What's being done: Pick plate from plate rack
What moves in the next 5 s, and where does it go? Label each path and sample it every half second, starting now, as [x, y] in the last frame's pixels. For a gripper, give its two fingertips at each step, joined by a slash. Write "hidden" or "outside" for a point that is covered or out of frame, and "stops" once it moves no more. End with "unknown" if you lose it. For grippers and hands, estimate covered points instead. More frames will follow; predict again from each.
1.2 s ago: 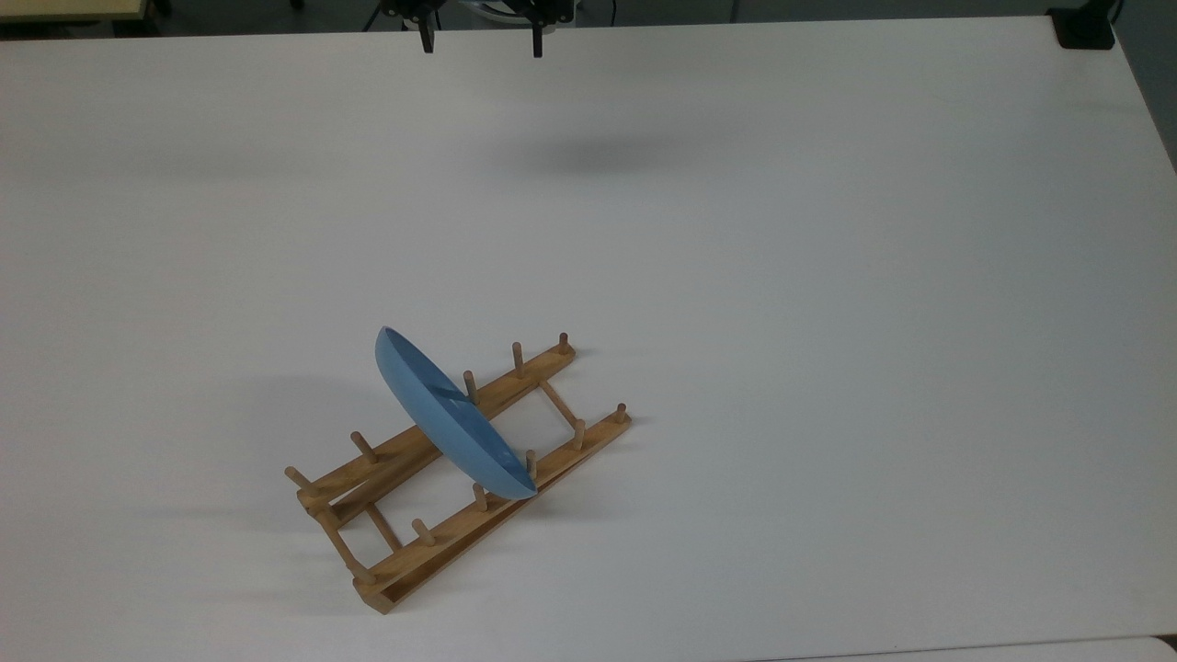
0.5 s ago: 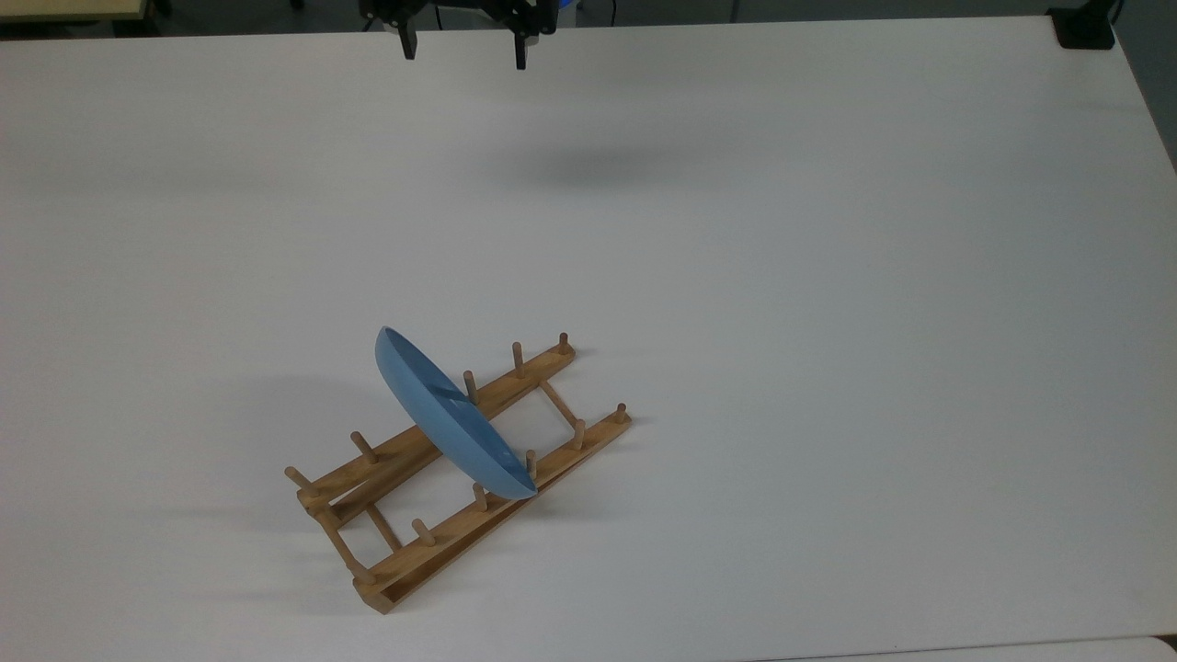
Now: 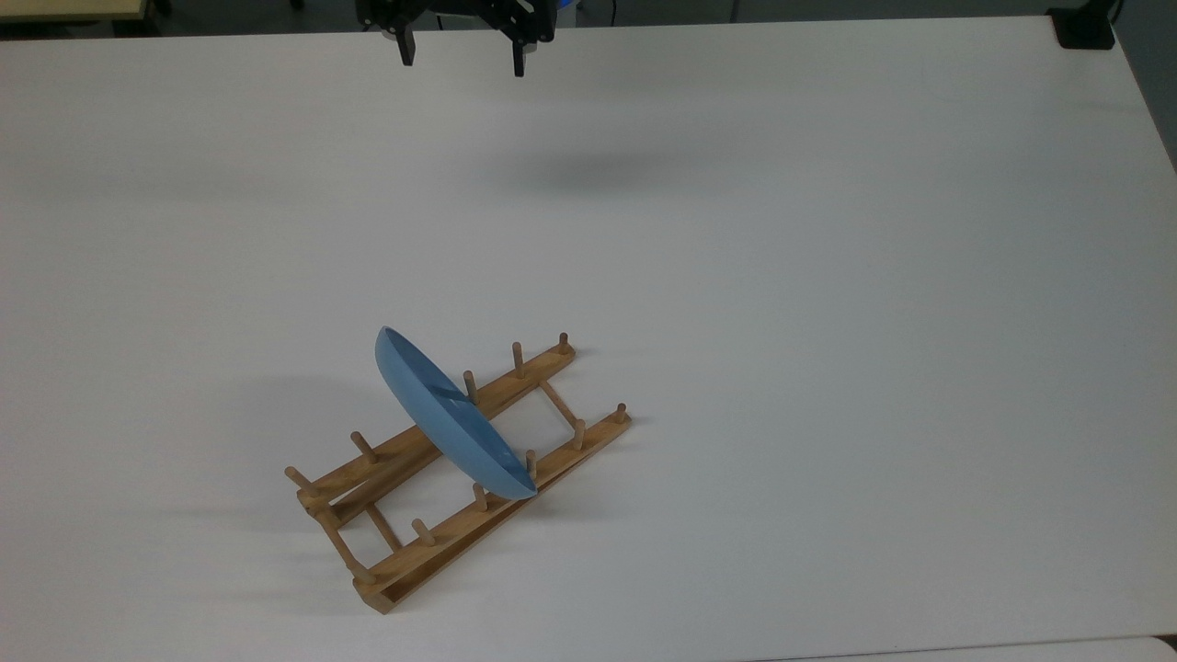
blue plate: [456, 414] [456, 414] [456, 414] [456, 414] [455, 414] [448, 415] [427, 400] [409, 380] [468, 348] [548, 237] [555, 190]
gripper: [415, 60]/[516, 70] [405, 135]/[509, 145] [361, 234]/[468, 249] [355, 318]/[411, 326] [357, 349]/[401, 355] [367, 357]/[386, 360] [346, 351]/[355, 352] [297, 307]/[306, 309] [367, 286]/[375, 287] [451, 223]/[457, 221] [475, 213]/[480, 210]

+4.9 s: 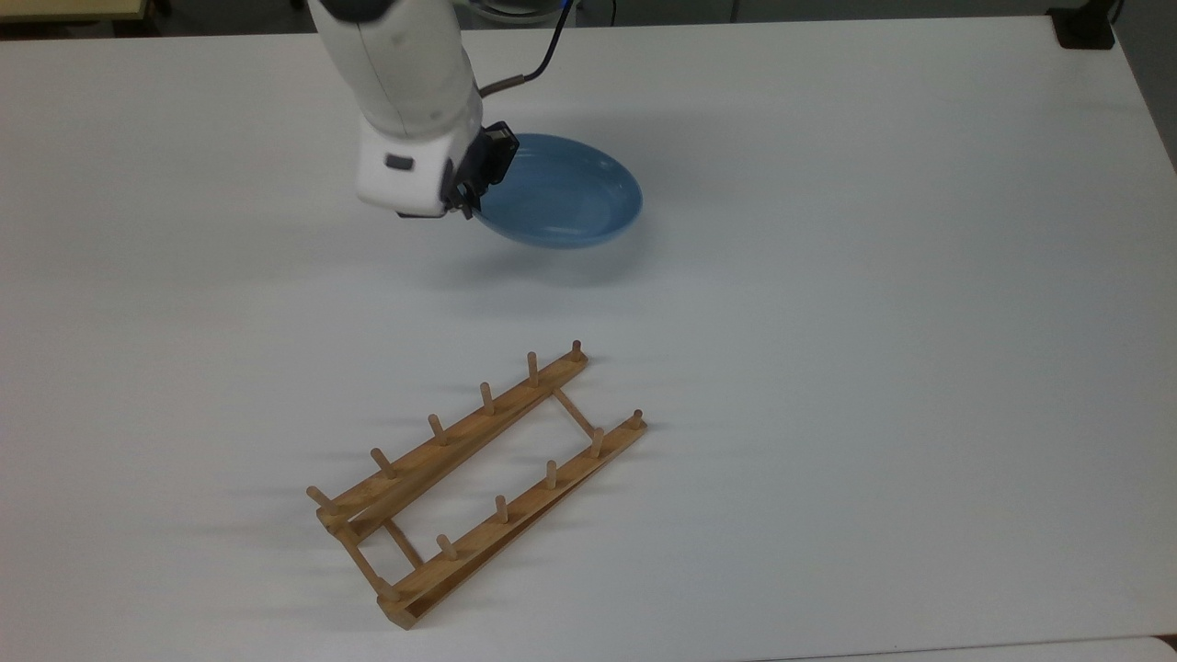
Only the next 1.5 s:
gripper: [469, 213]/[475, 209] [487, 228]/[491, 224] [475, 231]/[508, 202] [436, 199]/[519, 168]

